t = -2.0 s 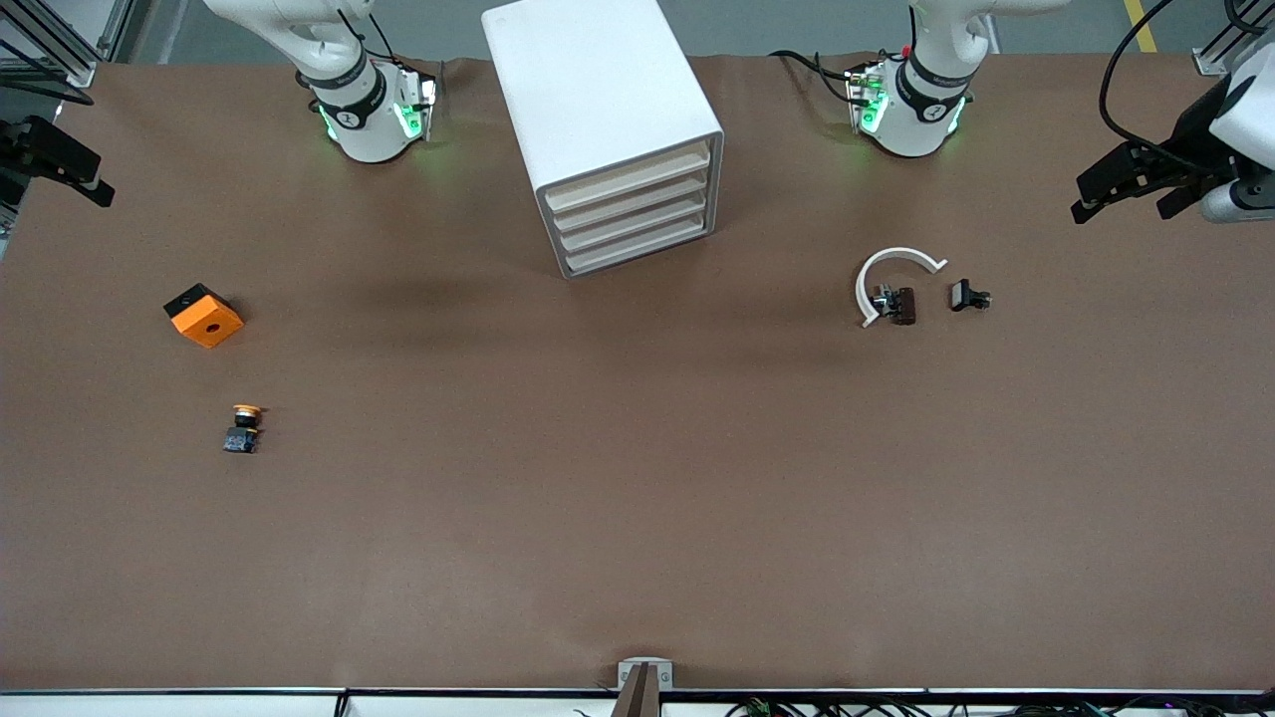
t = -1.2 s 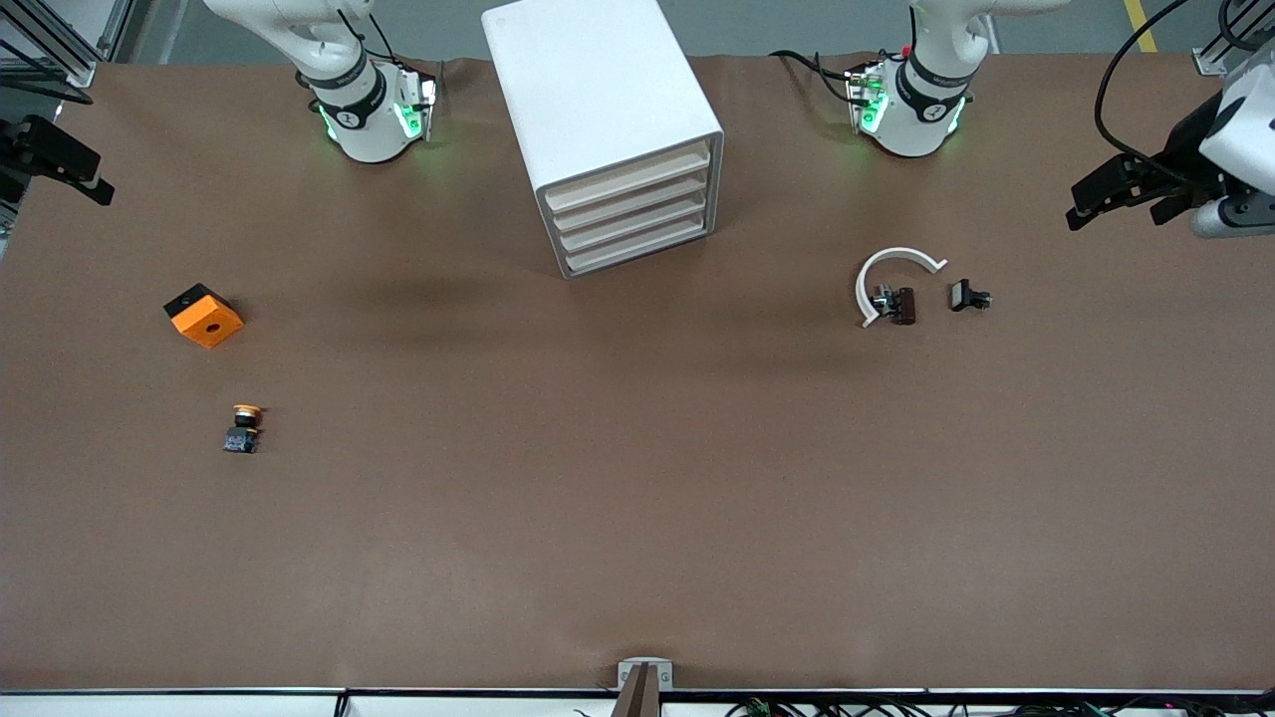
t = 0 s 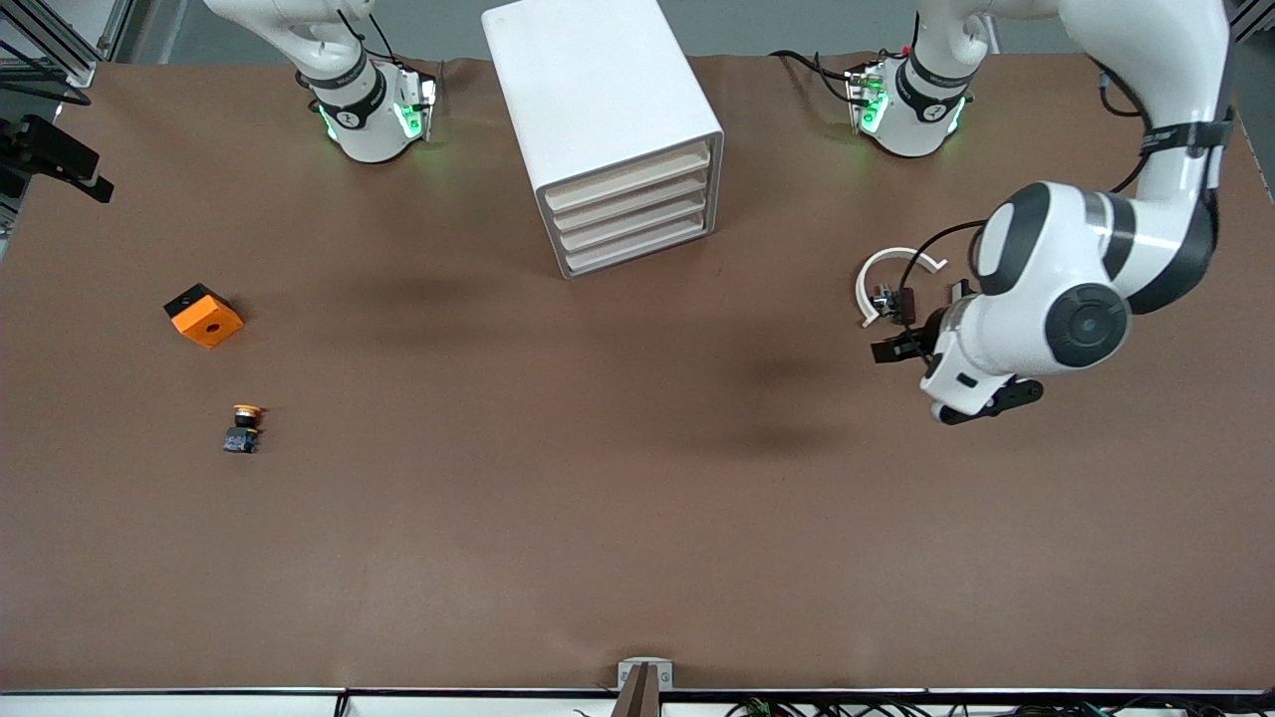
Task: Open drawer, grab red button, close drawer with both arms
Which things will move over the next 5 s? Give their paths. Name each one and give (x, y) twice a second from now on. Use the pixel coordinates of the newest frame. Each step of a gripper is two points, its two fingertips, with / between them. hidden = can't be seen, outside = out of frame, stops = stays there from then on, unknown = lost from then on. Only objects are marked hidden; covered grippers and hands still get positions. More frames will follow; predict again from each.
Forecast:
white drawer: (610, 137) (610, 137) (610, 137) (610, 137) (610, 137) (610, 137) (610, 137) (610, 137) (613, 146) (628, 188) (638, 213)
red push button: hidden hidden hidden hidden hidden hidden hidden hidden (653, 179) (669, 205) (681, 229)
robot's left gripper: (884, 347)/(943, 330) (788, 367)/(826, 323) (734, 310)/(759, 260) (707, 272)/(721, 225) (698, 230)/(705, 204) (693, 217)/(699, 194) (687, 204)/(692, 182) (687, 182)/(689, 172) (688, 182)/(689, 176) (709, 224)/(710, 219) (720, 247)/(722, 240)
robot's right gripper: (24, 190)/(108, 195) (27, 191)/(111, 195) (28, 191)/(111, 195) (28, 191)/(111, 195) (27, 191)/(111, 195) (27, 191)/(111, 195) (25, 191)/(109, 195) (33, 201)/(115, 206) (61, 238)/(138, 243) (80, 276)/(152, 282) (93, 284)/(163, 299)

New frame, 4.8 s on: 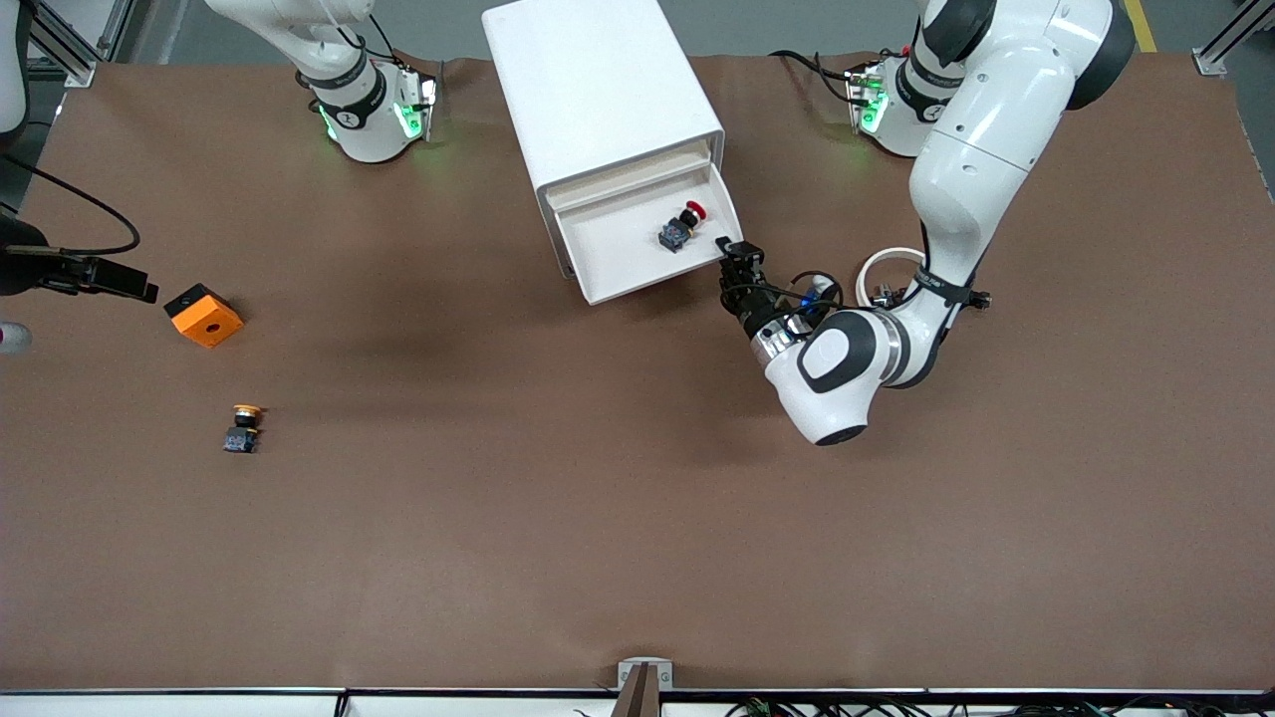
red push button: (681, 227) (681, 233) (681, 233) (681, 233) (681, 233) (681, 233) (681, 233) (681, 233) (681, 233) (676, 256) (596, 307)
robot's left gripper: (718, 244)/(720, 237) (721, 252)/(724, 238) (720, 281)/(734, 240) (735, 331)/(760, 282) (768, 359)/(806, 312) (811, 376)/(859, 341) (855, 386)/(908, 360) (858, 398)/(911, 373) (858, 420)/(912, 396) (852, 452)/(904, 427) (833, 458)/(885, 435)
robot's right gripper: (80, 287)/(153, 295) (173, 277)/(233, 308) (389, 246)/(444, 286) (517, 246)/(566, 286) (592, 238)/(639, 275) (637, 231)/(682, 263) (642, 230)/(687, 261) (647, 227)/(690, 256) (662, 241)/(682, 255) (653, 261)/(674, 275) (580, 320)/(604, 331)

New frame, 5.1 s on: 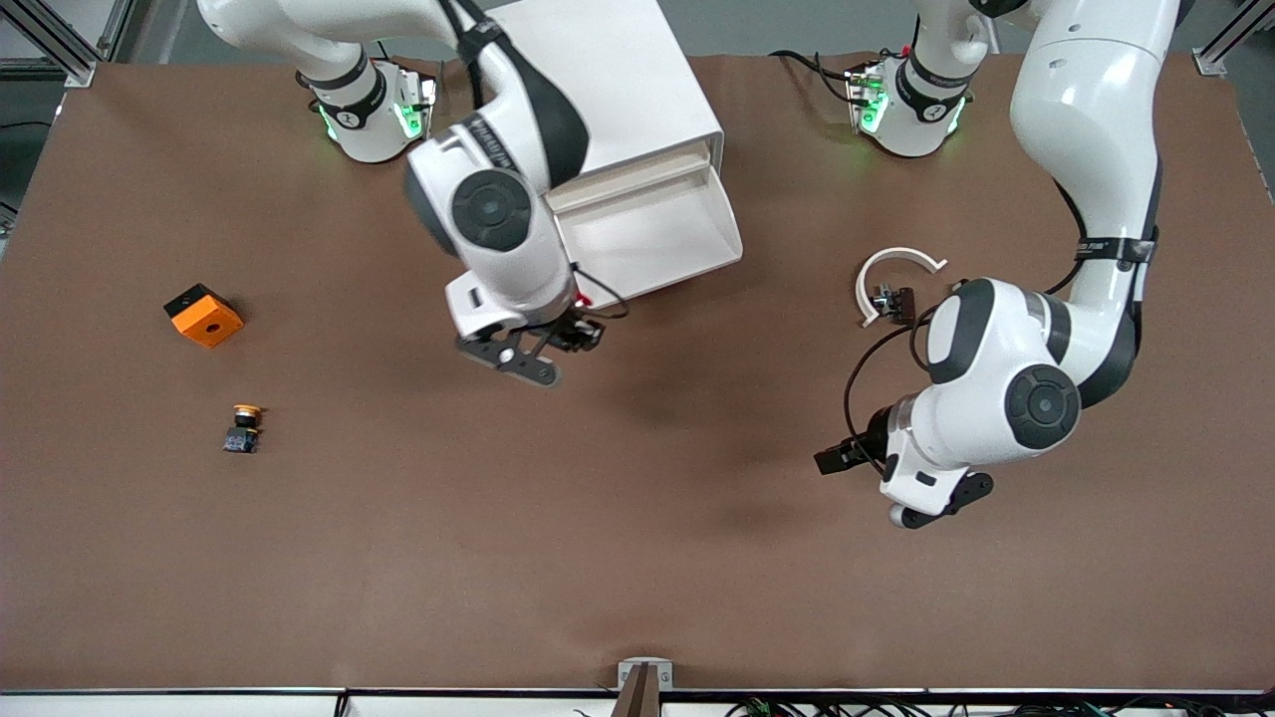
white drawer: (640, 217) (640, 217) (640, 217) (640, 217) (640, 217) (633, 200) (623, 173) (611, 141) stops
red push button: (574, 321) (440, 363) (317, 390) (305, 410) (293, 430) stops
robot's left gripper: (822, 459)/(874, 436) (774, 439)/(824, 414) (730, 401)/(781, 376) (685, 355)/(735, 332) (655, 314)/(705, 291) (637, 290)/(687, 267) (621, 262)/(669, 238) (605, 245)/(650, 218) (602, 240)/(646, 210) (601, 235)/(644, 204) (611, 254)/(655, 224)
robot's right gripper: (547, 335)/(572, 345) (425, 382)/(450, 388) (306, 408)/(331, 411) (292, 442)/(316, 445) (280, 448)/(303, 450) (283, 452)/(306, 453) (284, 450)/(307, 451) (284, 450)/(307, 451) (284, 447)/(307, 448) (280, 444)/(310, 446) (262, 442)/(314, 444)

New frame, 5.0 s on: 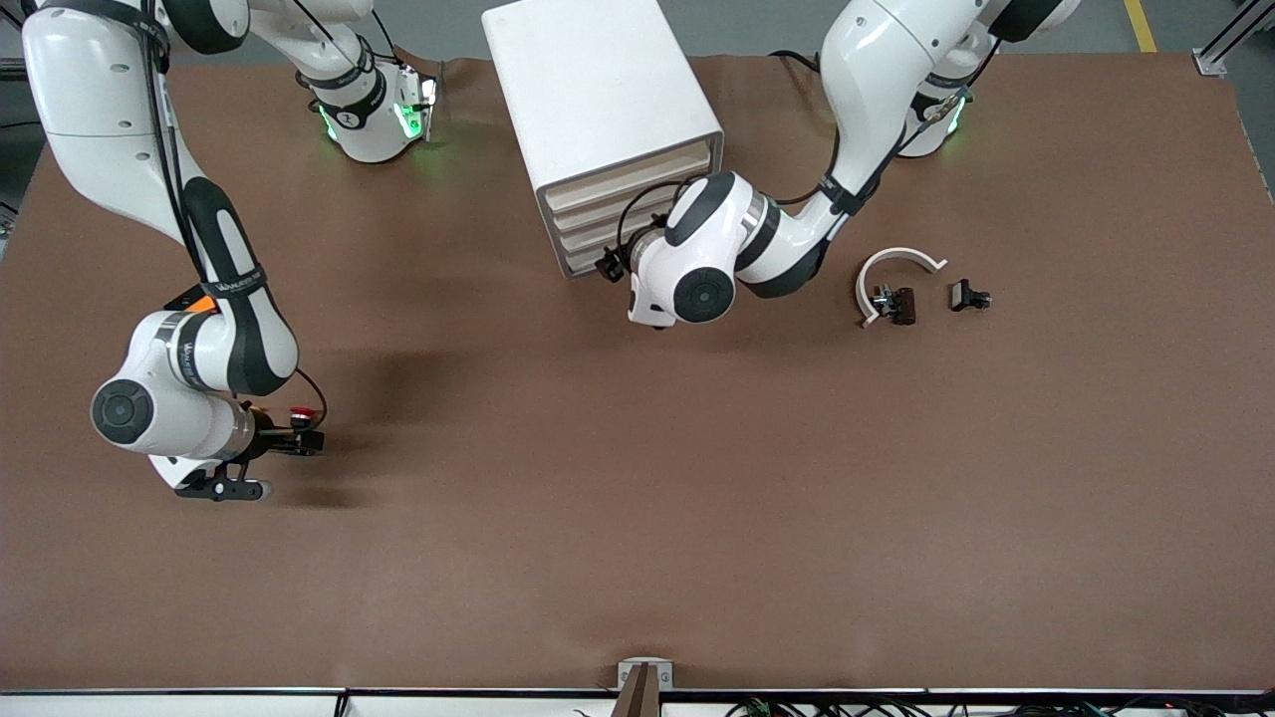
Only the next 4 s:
robot's left gripper: (610, 252)/(653, 221) (681, 357)/(727, 323) (804, 386)/(854, 349) (912, 335)/(978, 314) (1014, 259)/(1087, 251) (1055, 231)/(1128, 229) (1109, 231)/(1191, 230) stops
robot's right gripper: (263, 442)/(315, 444) (229, 430)/(286, 432) (124, 361)/(191, 366) (32, 311)/(109, 320) (7, 270)/(88, 277) outside/(72, 226) (13, 210)/(96, 214) (35, 192)/(119, 189) (20, 196)/(107, 195)

